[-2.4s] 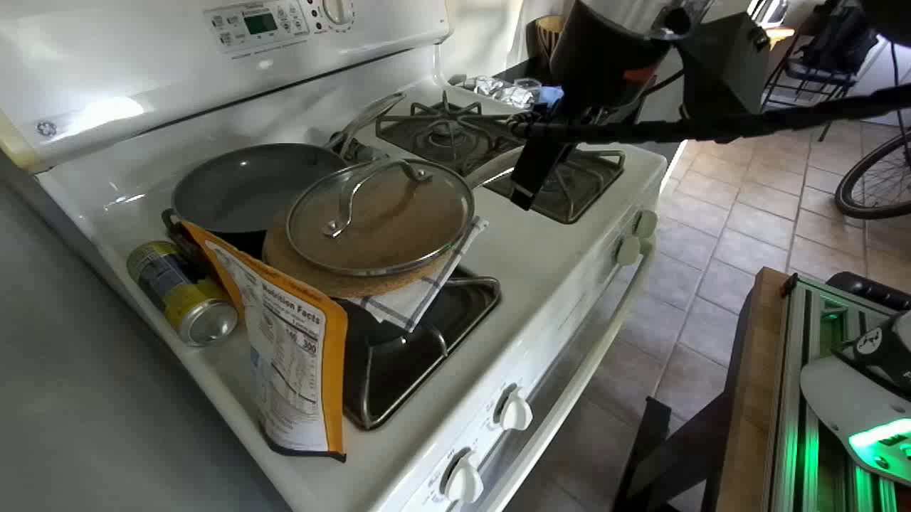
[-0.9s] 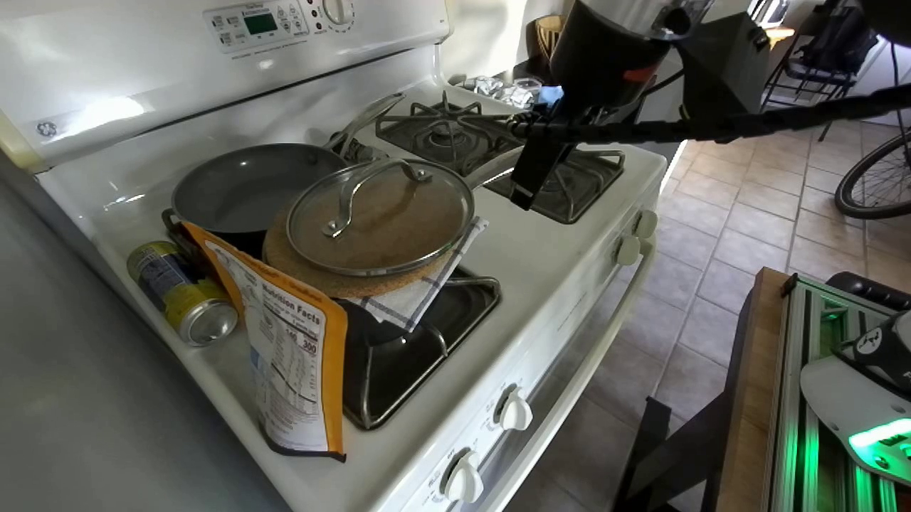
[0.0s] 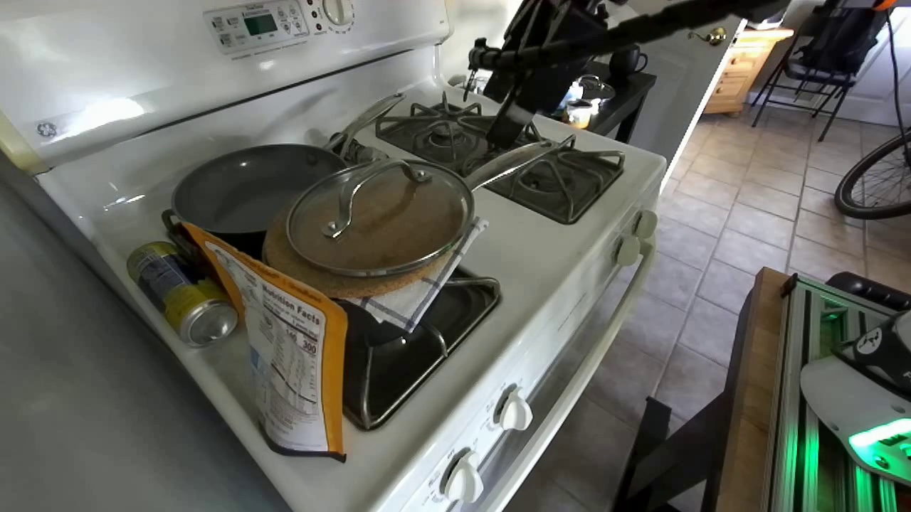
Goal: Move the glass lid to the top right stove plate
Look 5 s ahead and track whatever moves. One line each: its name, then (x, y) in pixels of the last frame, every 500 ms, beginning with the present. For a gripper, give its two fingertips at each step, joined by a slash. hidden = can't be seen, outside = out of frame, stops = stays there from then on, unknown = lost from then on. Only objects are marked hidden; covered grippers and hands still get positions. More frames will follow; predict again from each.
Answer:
glass lid with metal handle: (380, 216) (380, 216) (380, 216) (380, 216) (380, 216) (380, 216) (380, 216) (380, 216) (378, 214) (375, 211) (364, 178)
gripper: (491, 99)/(496, 143) (453, 74)/(490, 109) (431, 85)/(476, 115) (417, 128)/(466, 162) (400, 133)/(438, 160) (393, 127)/(448, 165) (394, 150)/(437, 181) (392, 166)/(423, 189) (387, 179)/(401, 190) (388, 180)/(396, 186) (381, 153)/(388, 159)

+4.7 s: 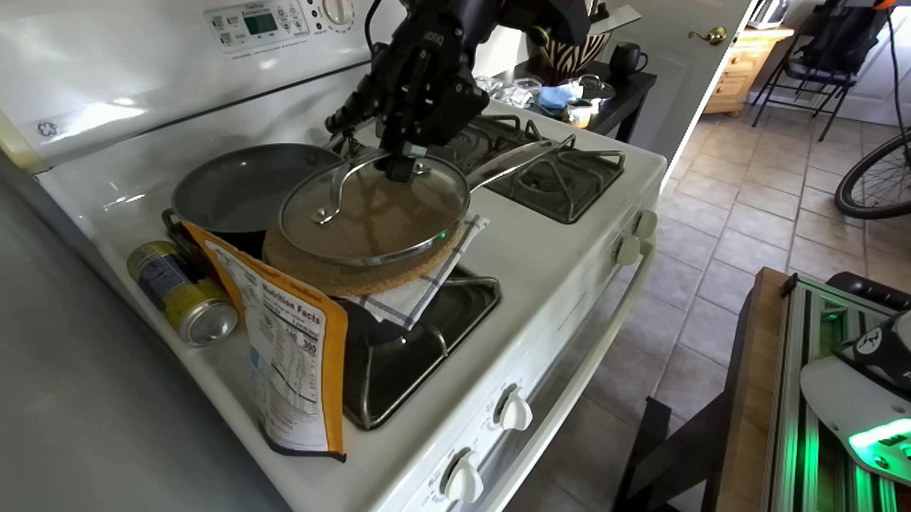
glass lid with metal handle: (373, 206) (364, 161) (426, 78) (451, 84) (476, 89) (496, 94) (489, 91) (464, 86) (445, 95) (440, 105) (439, 109)
gripper: (387, 175)/(395, 181) (377, 132)/(382, 138) (440, 62)/(441, 65) (500, 71)/(498, 74) (515, 83)/(512, 85) (509, 85)/(506, 88) (502, 79)/(498, 82) (474, 75)/(470, 78) (454, 88)/(450, 90) (449, 98)/(445, 100) (449, 101)/(445, 103)

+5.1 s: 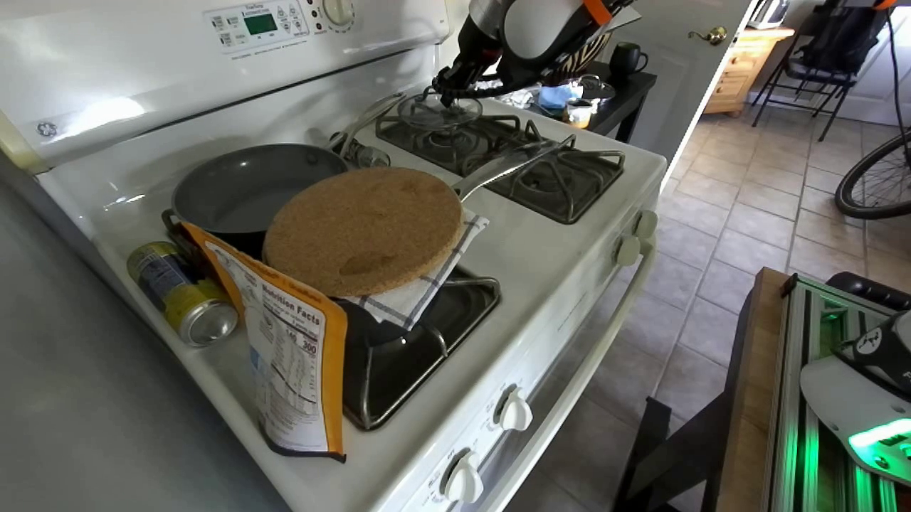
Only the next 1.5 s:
gripper: (449, 101)/(445, 104) (450, 101)/(438, 108) (471, 79)/(443, 95) (506, 44)/(484, 55)

